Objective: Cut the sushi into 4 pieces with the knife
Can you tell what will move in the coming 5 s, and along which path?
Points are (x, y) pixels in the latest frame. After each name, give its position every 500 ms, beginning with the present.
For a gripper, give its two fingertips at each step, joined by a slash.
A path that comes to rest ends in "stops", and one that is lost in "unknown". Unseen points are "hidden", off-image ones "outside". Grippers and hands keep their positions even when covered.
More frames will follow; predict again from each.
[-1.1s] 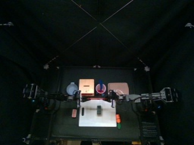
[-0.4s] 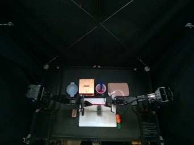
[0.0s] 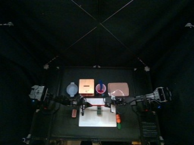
red knife: (98, 105) (98, 106) (98, 107) (98, 108) (98, 106) (98, 105) (99, 105) (99, 109) stops
dark green sushi piece: (99, 107) (99, 107) (99, 107) (99, 107) (99, 104) (99, 103) stops
robot's left gripper: (91, 104)/(90, 105) (92, 105)/(92, 107) (92, 106)/(92, 107) (92, 106)/(92, 108) (93, 106)/(93, 107) (93, 102)/(93, 103) (94, 102)/(94, 103) (93, 106)/(93, 108) stops
robot's right gripper: (105, 106)/(105, 105) (105, 107)/(105, 107) (106, 107)/(106, 107) (106, 108)/(106, 107) (106, 108)/(106, 107) (105, 105)/(105, 104) (106, 107)/(106, 106) (106, 110)/(106, 109) stops

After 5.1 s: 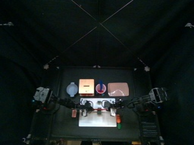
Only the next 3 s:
dark green sushi piece: (99, 109) (99, 107) (99, 105) stops

